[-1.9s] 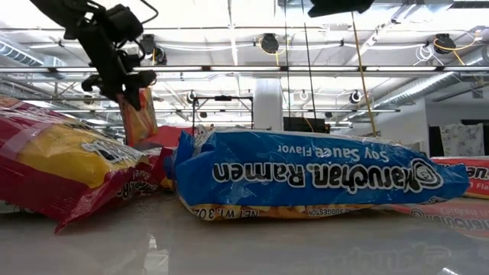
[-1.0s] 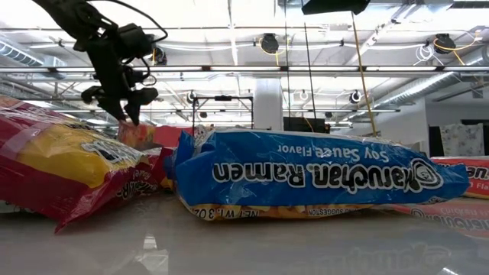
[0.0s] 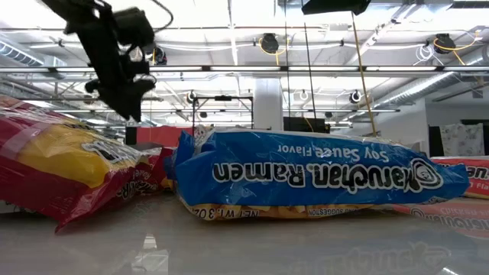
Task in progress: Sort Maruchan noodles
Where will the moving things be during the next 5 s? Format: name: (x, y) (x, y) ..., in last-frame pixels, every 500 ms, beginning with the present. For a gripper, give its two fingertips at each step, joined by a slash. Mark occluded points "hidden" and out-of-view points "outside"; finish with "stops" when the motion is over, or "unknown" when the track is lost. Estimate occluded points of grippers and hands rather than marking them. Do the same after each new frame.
blue soy sauce ramen packet: hidden hidden hidden hidden hidden hidden hidden (261, 136) (263, 130) (265, 120) (267, 110)
robot's left gripper: (130, 119)/(140, 121) (152, 83)/(157, 78) (151, 79)/(154, 74) (151, 79)/(154, 74) (151, 80)/(154, 74) (151, 80)/(154, 74) (153, 78)/(156, 72) (159, 71)/(163, 64) (180, 87)/(184, 81) (196, 87)/(200, 81) (218, 72)/(224, 57)
robot's right gripper: outside/(305, 12) (286, 51)/(289, 64) (282, 124)/(283, 127) (309, 160)/(308, 153) (315, 165)/(315, 159) (317, 178)/(316, 173) (305, 172)/(305, 171) (290, 126)/(290, 126) (284, 114)/(284, 114) (283, 88)/(283, 88) (278, 82)/(278, 82)

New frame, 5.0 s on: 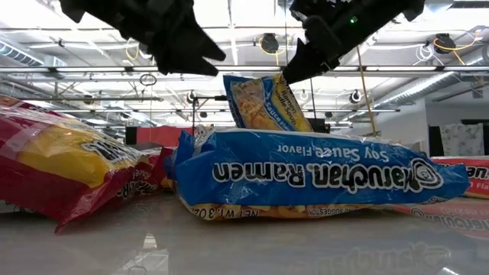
blue soy sauce ramen packet: (267, 110) (265, 106) (262, 102) (259, 96) (256, 88) (252, 81) (243, 68) (246, 64) (251, 83) (251, 103) (252, 110)
robot's left gripper: (218, 72)/(224, 57) (234, 83)/(248, 68) (242, 90)/(251, 81) (245, 87)/(249, 83) (249, 77)/(254, 72) (242, 70)/(247, 64) (229, 58)/(233, 51) (238, 50)/(243, 43) (236, 76)/(242, 71) (240, 99)/(246, 94) (240, 100)/(247, 95)
robot's right gripper: (278, 82)/(278, 82) (269, 67)/(269, 67) (270, 69)/(270, 69) (271, 71)/(271, 71) (291, 54)/(293, 55) (340, 67)/(342, 68) (349, 78)/(350, 79) (350, 75)/(350, 77) (348, 72)/(349, 74) (350, 69)/(351, 73) (352, 67)/(352, 70)

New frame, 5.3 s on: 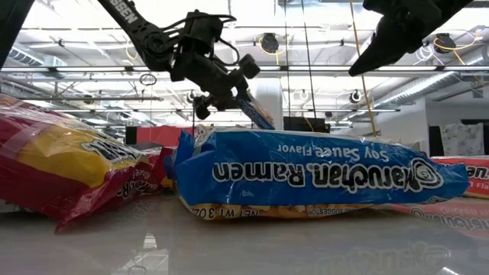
robot's left gripper: (243, 104)/(250, 98) (236, 115)/(243, 110) (234, 119)/(245, 113) (230, 124)/(243, 119) (241, 115)/(253, 110) (207, 80)/(214, 73) (199, 59)/(202, 49) (201, 33)/(201, 15) (194, 23)/outside (184, 20)/outside (181, 27)/(175, 5)
robot's right gripper: (351, 67)/(351, 69) (346, 63)/(346, 65) (346, 62)/(345, 64) (346, 62)/(346, 64) (346, 62)/(346, 65) (348, 62)/(348, 66) (351, 55)/(350, 66) (365, 22)/(362, 40) (302, 87)/(302, 95) (272, 158)/(275, 159) (253, 178)/(256, 179)

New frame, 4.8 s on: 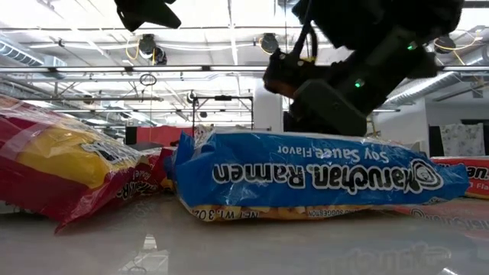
dark red ramen packet: (196, 167) (189, 166) (209, 137) (224, 129) (227, 123) (227, 115) (227, 108) (235, 112) (247, 122) (252, 127) (256, 138)
robot's left gripper: (180, 27)/(174, 4) (186, 32)/(180, 15) (197, 42)/(193, 32) (203, 51)/(203, 43) (205, 68)/(203, 58) (218, 86)/(212, 78) (234, 78)/(225, 65) (218, 80)/(215, 74) (219, 76)/(216, 66) (240, 68)/(247, 55) (241, 109)/(259, 114)
robot's right gripper: (260, 176)/(264, 177) (251, 169)/(251, 169) (253, 99)/(253, 99) (260, 91)/(260, 91) (249, 72)/(249, 73) (249, 71)/(249, 71) (246, 62)/(246, 62) (246, 69)/(246, 69) (259, 82)/(259, 82) (262, 86)/(262, 86) (269, 98)/(269, 98)

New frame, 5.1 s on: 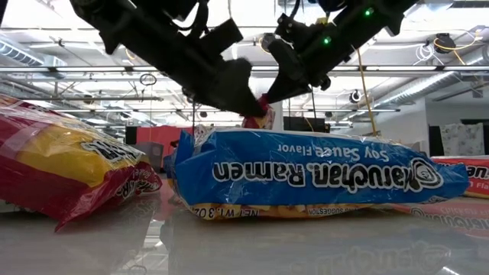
dark red ramen packet: (257, 141) (256, 144) (254, 147) (250, 147) (239, 125) (235, 72) (246, 38) (251, 36) (272, 41) (308, 45) (339, 57)
robot's left gripper: (245, 109)/(264, 112) (248, 117)/(269, 120) (236, 125)/(257, 136) (244, 130)/(252, 138) (242, 109)/(249, 113) (241, 51)/(246, 46) (254, 19)/(257, 8) (256, 15)/(259, 4) (236, 27)/(241, 5) (183, 37)/(181, 20) (187, 41)/(188, 29)
robot's right gripper: (270, 100)/(270, 100) (267, 100)/(267, 100) (268, 108)/(268, 108) (269, 110)/(269, 110) (277, 81)/(277, 81) (291, 41)/(289, 51) (273, 24)/(271, 45) (266, 36)/(265, 44) (269, 56)/(270, 62) (308, 66)/(311, 69) (343, 60)/(350, 61)

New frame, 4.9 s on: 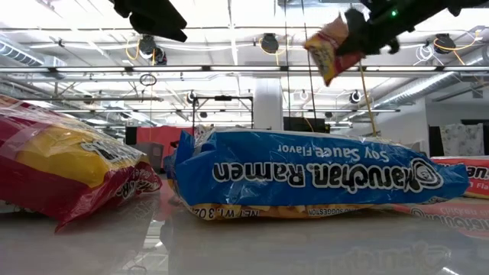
dark red ramen packet: (336, 48) (352, 94) (372, 107) (380, 134) (378, 143) (374, 147) (370, 150) stops
robot's left gripper: (186, 40)/(186, 28) (189, 46)/(192, 34) (195, 40)/(199, 27) (200, 35)/(204, 22) (205, 53)/(208, 44) (202, 57)/(205, 49) (205, 57)/(210, 49) (209, 53)/(216, 42) (204, 55)/(210, 42) (199, 46)/(202, 28) (196, 42)/(198, 18)
robot's right gripper: (338, 54)/(344, 56) (351, 91)/(359, 94) (370, 107)/(379, 111) (376, 120)/(391, 127) (371, 117)/(392, 121) (371, 113)/(390, 117) (365, 114)/(372, 117) (337, 86)/(341, 90) (324, 63)/(326, 70) (327, 48)/(328, 57) (318, 19)/(319, 31)

